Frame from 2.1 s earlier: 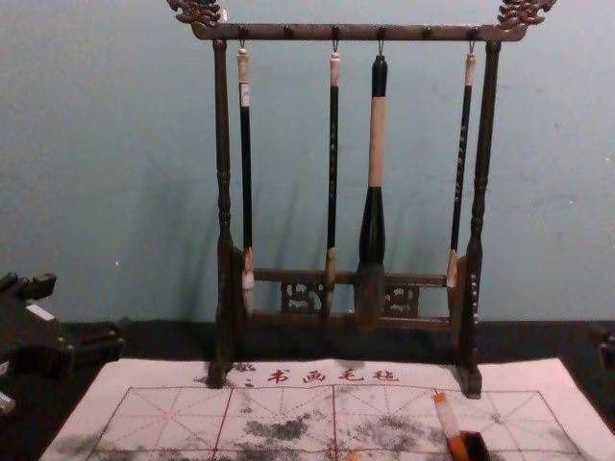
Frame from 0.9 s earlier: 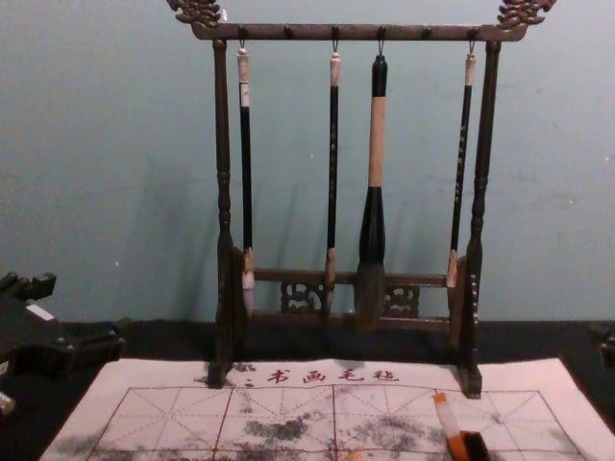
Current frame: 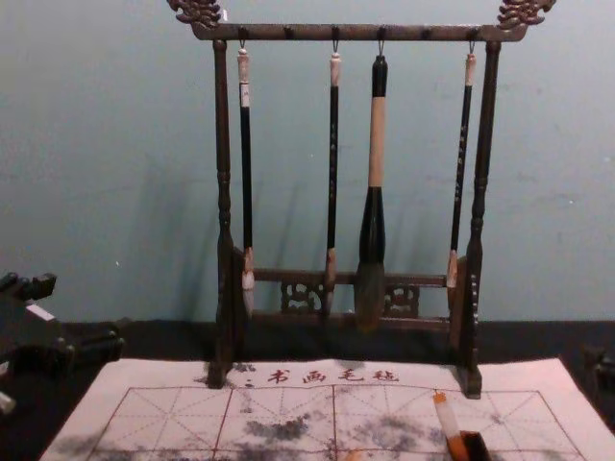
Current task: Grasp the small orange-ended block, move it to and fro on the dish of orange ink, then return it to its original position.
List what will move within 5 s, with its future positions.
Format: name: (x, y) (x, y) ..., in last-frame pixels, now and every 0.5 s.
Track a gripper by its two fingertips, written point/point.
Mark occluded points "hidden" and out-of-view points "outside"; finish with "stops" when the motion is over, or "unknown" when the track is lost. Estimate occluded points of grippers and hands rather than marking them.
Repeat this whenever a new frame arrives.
orange block with white band: (451, 429) (451, 429) (451, 429) (451, 429) (451, 429) (451, 429) (451, 429) (454, 428) (455, 428) (461, 417) (455, 381)
robot's right gripper: (591, 346)/outside (541, 406)/(613, 349) (462, 440)/(537, 376) (423, 444)/(500, 383) (407, 435)/(483, 378) (407, 435)/(483, 378) (420, 423)/(468, 387) (440, 411)/(454, 401) (441, 411)/(453, 402) (450, 400)/(462, 391) (463, 362)/(476, 356)

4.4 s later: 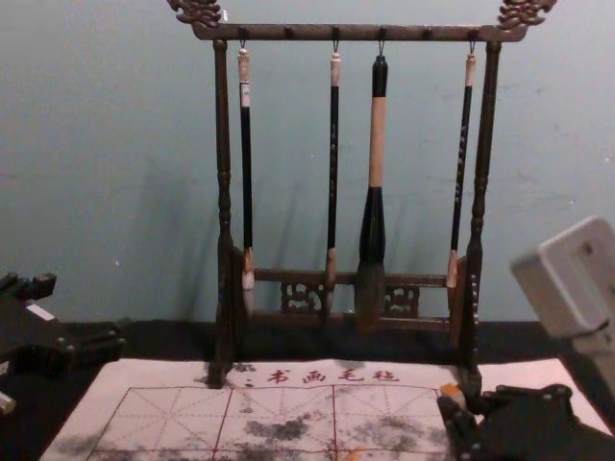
orange block with white band: (462, 424) (456, 388) (451, 352) (445, 316) (387, 369) (351, 413) (337, 431) (333, 437) (334, 441) (335, 447) (339, 449)
robot's right gripper: (447, 404)/(459, 396) (459, 374)/(472, 367) (482, 305)/(495, 300) (454, 272)/(464, 268) (387, 327)/(395, 322) (349, 374)/(357, 368) (337, 398)/(345, 391) (328, 400)/(336, 393) (332, 401)/(340, 394) (332, 410)/(341, 403) (337, 411)/(346, 404)

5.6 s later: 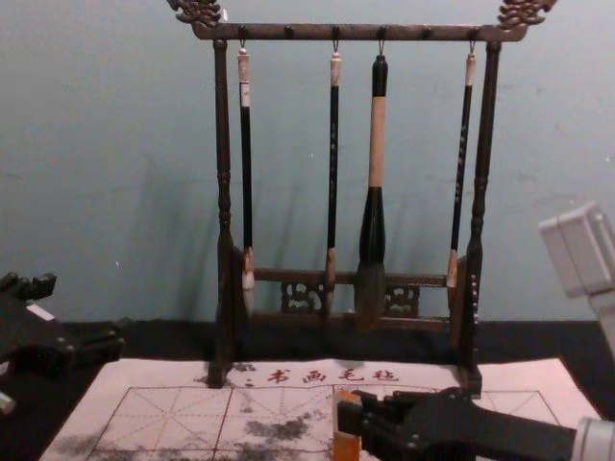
orange block with white band: (347, 448) (352, 452) (356, 459) (348, 459) (329, 459) (309, 459) (308, 459) (324, 450) (339, 455) (353, 459) (356, 459)
robot's right gripper: (346, 411)/(354, 404) (351, 413)/(359, 406) (358, 421)/(366, 413) (352, 435)/(360, 427) (332, 446)/(341, 437) (310, 439)/(319, 431) (305, 425)/(314, 417) (321, 413)/(330, 406) (339, 412)/(348, 405) (358, 413)/(366, 406) (358, 427)/(367, 420)

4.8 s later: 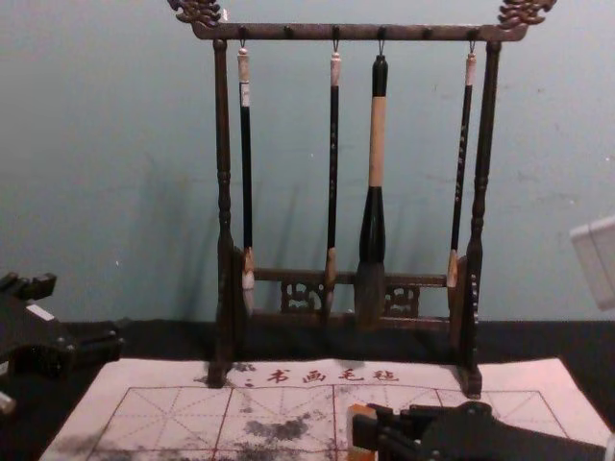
orange block with white band: (362, 459) (347, 459) (321, 459) (313, 459) (305, 459) (317, 452) (328, 451) (346, 451) (360, 458) (353, 459) (333, 459)
robot's right gripper: (361, 423)/(370, 416) (348, 438)/(356, 430) (322, 441)/(331, 433) (302, 435)/(311, 426) (304, 422)/(313, 415) (316, 413)/(326, 406) (327, 412)/(336, 405) (344, 411)/(353, 404) (361, 420)/(370, 413) (354, 433)/(363, 426) (334, 441)/(343, 433)

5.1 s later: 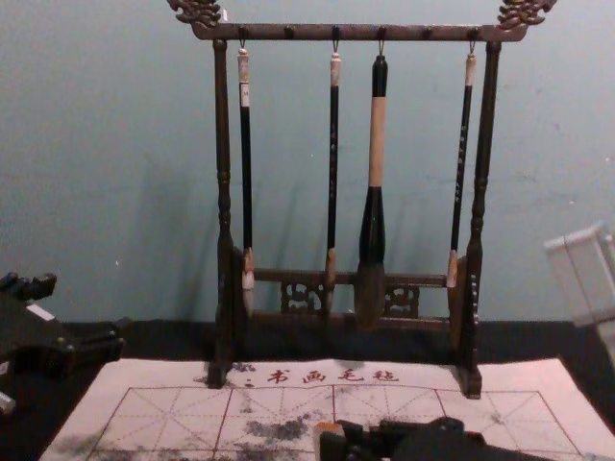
orange block with white band: (329, 459) (311, 459) (306, 459) (308, 459) (318, 459) (333, 459) (340, 450) (347, 402) (396, 345) (475, 336) (486, 374)
robot's right gripper: (330, 442)/(339, 434) (313, 442)/(322, 434) (303, 429)/(313, 422) (305, 422)/(315, 415) (317, 423)/(326, 416) (333, 420)/(342, 414) (339, 418)/(348, 412) (342, 359)/(351, 353) (401, 299)/(410, 293) (482, 296)/(493, 292) (491, 338)/(502, 334)

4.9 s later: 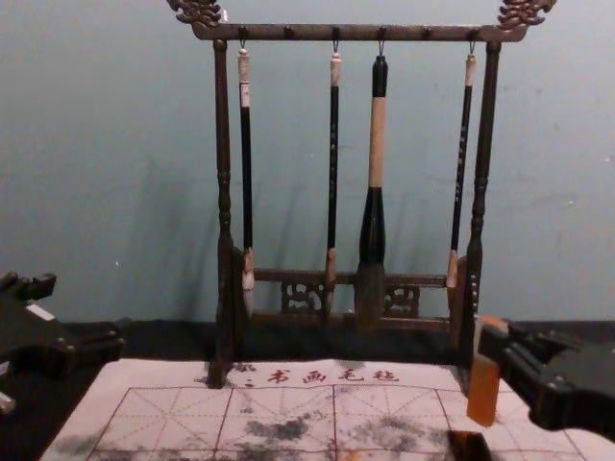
orange block with white band: (486, 371) (483, 387) (479, 396) (481, 401) (482, 406) (481, 412) (481, 420) (481, 427) (480, 434) stops
robot's right gripper: (490, 332)/(502, 328) (487, 352)/(498, 348) (482, 359)/(494, 355) (484, 363)/(496, 359) (486, 369)/(497, 365) (484, 374)/(496, 370) (485, 381)/(496, 377) (488, 387)/(499, 383) (483, 397)/(495, 394) stops

